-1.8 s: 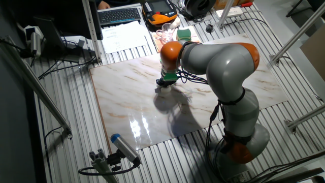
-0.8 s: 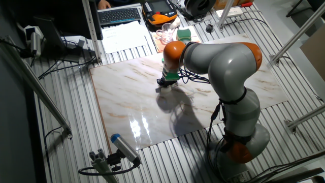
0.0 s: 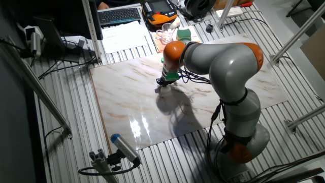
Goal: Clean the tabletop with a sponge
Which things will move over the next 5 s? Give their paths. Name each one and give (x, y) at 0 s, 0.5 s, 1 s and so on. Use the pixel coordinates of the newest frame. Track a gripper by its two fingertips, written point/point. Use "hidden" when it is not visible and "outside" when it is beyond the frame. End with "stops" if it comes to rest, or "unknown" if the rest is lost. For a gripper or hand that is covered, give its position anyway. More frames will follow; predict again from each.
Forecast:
white sponge: (165, 88) (160, 88) (157, 87) (155, 86) (152, 86) (149, 85) (148, 85) (148, 85) (149, 85) (155, 83) (162, 80)
gripper: (163, 85)/(164, 85) (160, 85)/(161, 84) (157, 84)/(158, 84) (153, 83)/(154, 83) (151, 82)/(152, 82) (148, 81)/(149, 81) (147, 81)/(148, 81) (147, 81)/(148, 81) (149, 81)/(150, 81) (152, 81)/(154, 81) (159, 78)/(160, 78)

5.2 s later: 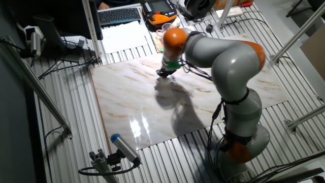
white sponge: (165, 79) (172, 78) (174, 79) (174, 79) (174, 80) stops
gripper: (162, 77)/(164, 76) (170, 74)/(171, 74) (173, 75)/(174, 75) (172, 76)/(173, 76) (172, 76)/(173, 76) (171, 76)/(174, 75) (169, 75)/(176, 74) (168, 73)/(177, 72) (167, 72)/(177, 71) stops

